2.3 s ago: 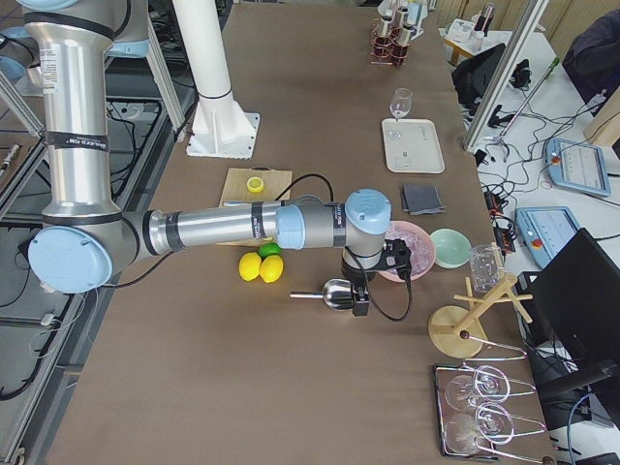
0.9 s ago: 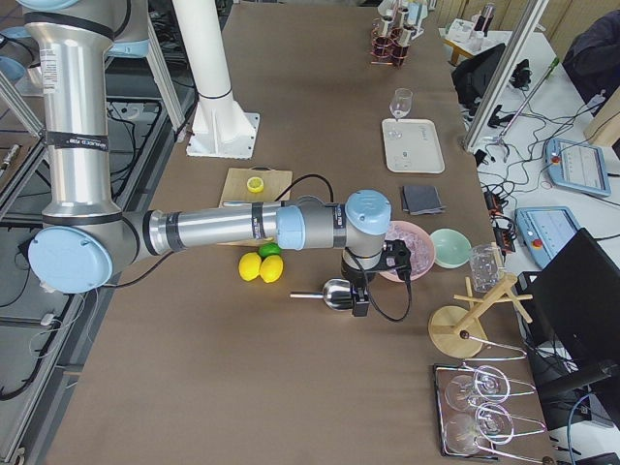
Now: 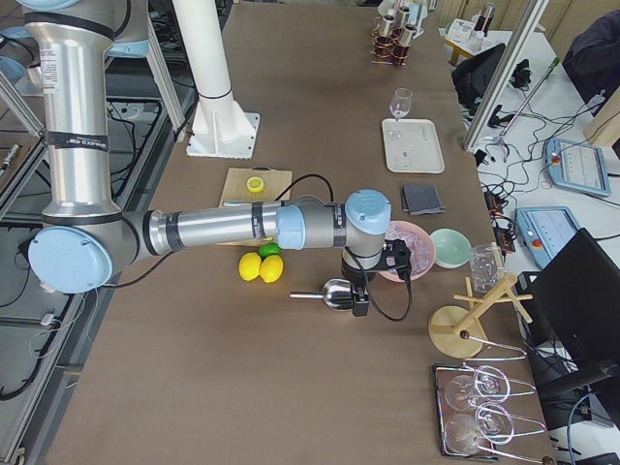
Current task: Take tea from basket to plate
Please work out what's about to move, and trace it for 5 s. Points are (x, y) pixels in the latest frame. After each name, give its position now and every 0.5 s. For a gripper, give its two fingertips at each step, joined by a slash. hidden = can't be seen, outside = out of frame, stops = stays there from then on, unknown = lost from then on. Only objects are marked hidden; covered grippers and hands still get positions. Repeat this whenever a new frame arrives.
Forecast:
tea bottle with white cap: (402, 46) (394, 49) (385, 52) (377, 59) (368, 75) (359, 92) (353, 103) (350, 108) (348, 112) (342, 117) (336, 122)
copper wire bottle basket: (390, 44) (382, 46) (373, 49) (364, 56) (356, 71) (347, 86) (341, 97) (338, 101) (335, 104) (330, 109) (325, 114)
robot's left gripper: outside outside outside (374, 4)/(380, 4) (360, 23)/(366, 23) (346, 38)/(352, 39) (330, 51)/(336, 52) (330, 41)/(336, 41) (338, 51)/(344, 52) (339, 58)/(345, 59) (332, 66)/(338, 67)

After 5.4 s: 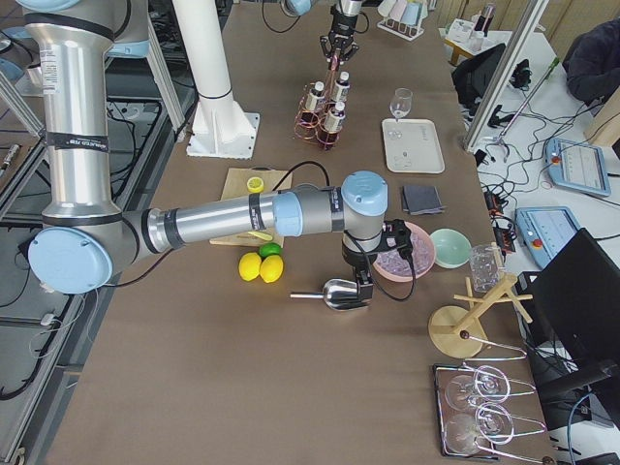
robot's right gripper: (354, 264)/(361, 296) (358, 223)/(371, 251) (361, 183)/(380, 207) (358, 147)/(376, 168) (346, 123)/(366, 142) (336, 103)/(357, 118) (333, 95)/(353, 108) (330, 98)/(349, 111) (327, 101)/(346, 113) stops

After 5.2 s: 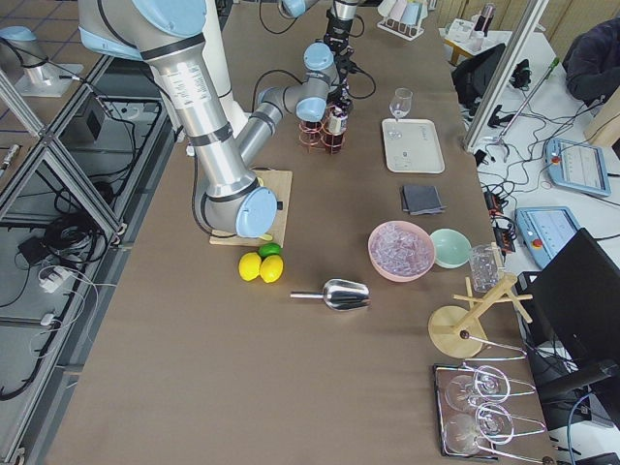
tea bottle with white cap: (335, 129) (335, 129) (335, 128) (335, 127) (334, 126) (334, 123) (334, 120) (335, 115) (339, 107) (343, 98) (359, 93)
robot's right gripper: (329, 103)/(345, 112) (332, 104)/(347, 112) (334, 105)/(346, 112) (336, 107)/(343, 111) (335, 105)/(342, 109) (334, 101)/(341, 105) (336, 97)/(343, 101) (337, 93)/(344, 97) (336, 87)/(343, 92) (343, 75)/(350, 79) (357, 63)/(365, 68)

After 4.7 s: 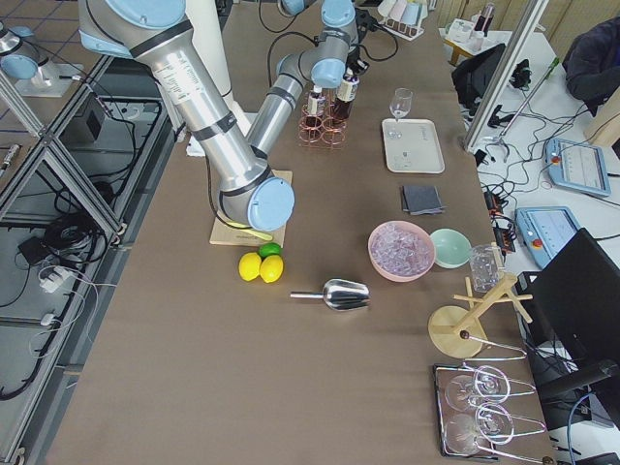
tea bottle with white cap: (345, 95) (367, 93) (390, 94) (413, 101) (431, 108) (431, 114) (428, 119) (425, 125) (425, 132) (423, 137) (421, 137)
copper wire bottle basket: (323, 120) (323, 120) (325, 116) (329, 107) (333, 96) (335, 81) (340, 65) (344, 51) (348, 45) (353, 41) (361, 39)
robot's left gripper: (324, 67)/(330, 69) (324, 67)/(330, 69) (324, 67)/(330, 69) (329, 57)/(335, 58) (334, 38)/(339, 39) (341, 22)/(346, 23) (345, 7)/(350, 9) outside outside outside outside
robot's right gripper: (347, 70)/(355, 75) (367, 62)/(375, 67) (400, 65)/(408, 71) (427, 71)/(433, 77) (444, 81)/(449, 87) (440, 88)/(444, 94) (433, 92)/(438, 98) (435, 106)/(439, 111) (431, 110)/(435, 116) (428, 112)/(432, 117) (425, 112)/(429, 118)

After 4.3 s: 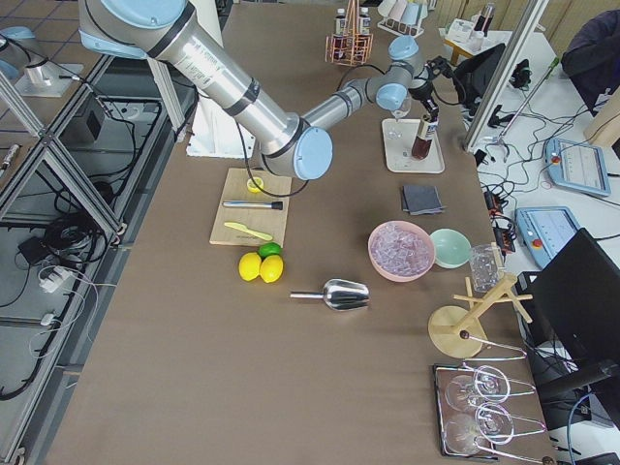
copper wire bottle basket: (350, 42) (357, 40) (365, 38) (369, 37) (371, 36) stops
robot's right gripper: (429, 112)/(434, 117) (426, 112)/(430, 117) (425, 112)/(429, 118) (425, 112)/(429, 117) (423, 108)/(430, 118) (419, 95)/(431, 110) (417, 83)/(429, 101) (401, 105)/(413, 123) (384, 143)/(397, 164) (374, 193)/(387, 217) (359, 238)/(368, 265)

